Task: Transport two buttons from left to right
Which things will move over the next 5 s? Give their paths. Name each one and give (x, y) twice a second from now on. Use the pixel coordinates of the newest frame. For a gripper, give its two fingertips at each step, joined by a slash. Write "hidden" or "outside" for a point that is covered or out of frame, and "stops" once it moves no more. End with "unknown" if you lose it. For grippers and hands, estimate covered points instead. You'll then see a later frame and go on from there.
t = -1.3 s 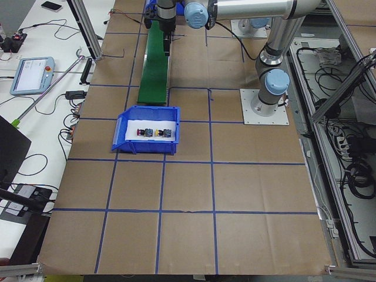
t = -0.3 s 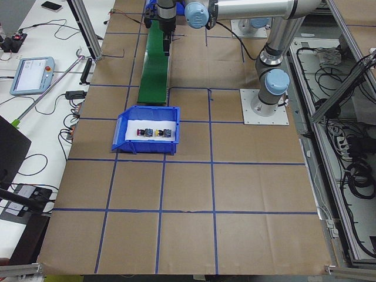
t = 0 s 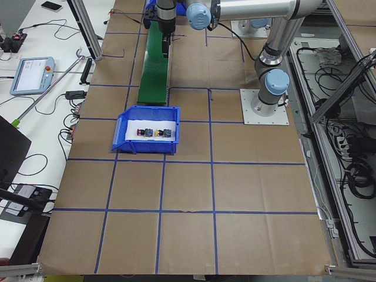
yellow push button: (163, 133) (163, 133) (163, 133) (163, 133) (163, 133) (163, 132) (161, 130) (159, 127) (154, 117) (150, 93) (148, 79)
robot's left gripper: (166, 58)/(168, 46) (165, 87)/(167, 72) (166, 114)/(168, 99) (161, 128)/(163, 113) (162, 137)/(164, 123) (163, 141)/(165, 127) (163, 138)/(164, 131) (159, 133)/(160, 126) (155, 122)/(156, 115) (148, 100)/(150, 93) (148, 80)/(149, 74)

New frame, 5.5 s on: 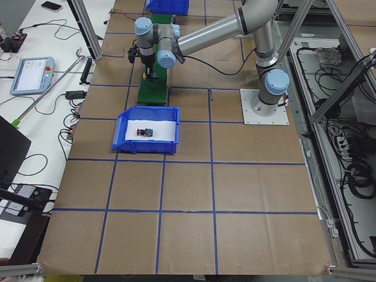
yellow push button: (150, 76) (152, 77) (153, 76) (154, 73) (154, 71) hidden hidden (156, 61) (156, 59) (156, 58) hidden
red push button: (145, 133) (145, 133) (145, 133) (145, 133) (145, 133) (145, 133) (145, 133) (145, 133) (145, 133) (145, 130) (145, 122)
robot's left gripper: (151, 81)/(152, 75) (153, 83)/(154, 77) (150, 78)/(151, 67) (156, 64)/(157, 52) (155, 72)/(156, 59) (151, 94)/(153, 80) (144, 115)/(148, 100) (141, 128)/(144, 113) (143, 136)/(146, 122) (145, 138)/(148, 127) (144, 135)/(145, 129)
robot's right gripper: outside outside outside outside outside outside outside outside outside outside (181, 0)/outside

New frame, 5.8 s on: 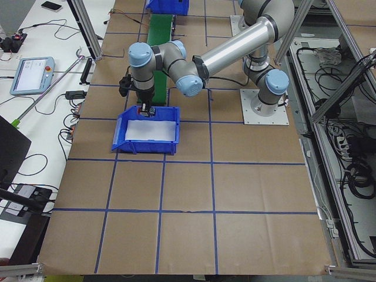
yellow push button: hidden hidden (157, 45) hidden hidden hidden hidden hidden (158, 29) hidden hidden
red push button: (146, 111) (147, 92) (148, 79) (150, 80) (152, 82) (152, 84) (152, 84) (152, 82) (153, 79) (153, 76) (153, 73)
robot's left gripper: (148, 116)/(149, 109) (147, 98)/(148, 92) (150, 80)/(150, 75) (152, 82)/(153, 77) (153, 86)/(154, 81) (153, 89)/(153, 83) (152, 89)/(152, 78) (156, 78)/(157, 66) (171, 62)/(172, 50) (176, 56)/(176, 44) (176, 56)/(177, 44)
robot's right gripper: (180, 2)/outside (180, 3)/outside (177, 5)/outside (173, 2)/outside (172, 4)/outside (162, 13)/(162, 5) (152, 20)/(153, 13) (154, 25)/(155, 18) (158, 28)/(159, 21) (159, 32)/(161, 25) (161, 31)/(161, 27)

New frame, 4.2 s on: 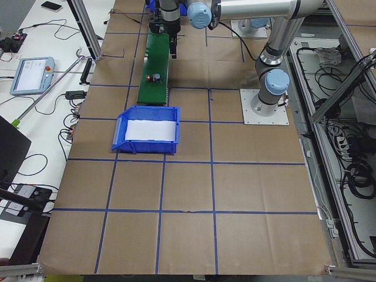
red push button: (153, 78) (153, 75) (154, 72) (154, 70) (154, 67) (154, 65) (155, 62) (155, 60) (156, 57) (156, 55) (156, 53)
robot's right gripper: (158, 29)/(159, 22) (160, 33)/(161, 26) (160, 28)/(161, 24) (161, 4)/(162, 1) outside outside (177, 0)/outside (177, 3)/(177, 1) (178, 5)/(177, 1) (177, 2)/outside outside

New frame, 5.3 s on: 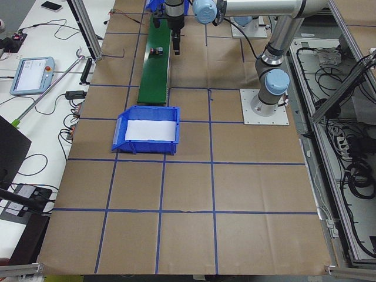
red push button: (156, 51) (157, 49) (157, 46) (157, 44) (157, 42) (158, 39) (158, 37) (158, 35) (158, 32) (159, 31) hidden
robot's right gripper: outside outside outside outside (160, 8)/(161, 0) (158, 18)/(159, 11) (157, 25)/(158, 18) (158, 29)/(160, 22) (159, 33)/(161, 26) (160, 36)/(161, 30) (160, 29)/(161, 26)

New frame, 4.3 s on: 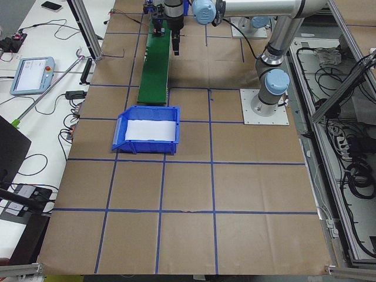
robot's right gripper: (160, 35)/(161, 29) (160, 33)/(161, 30) (161, 12)/(162, 8) outside outside outside (165, 1)/outside (165, 3)/(164, 1) (163, 3)/outside outside outside

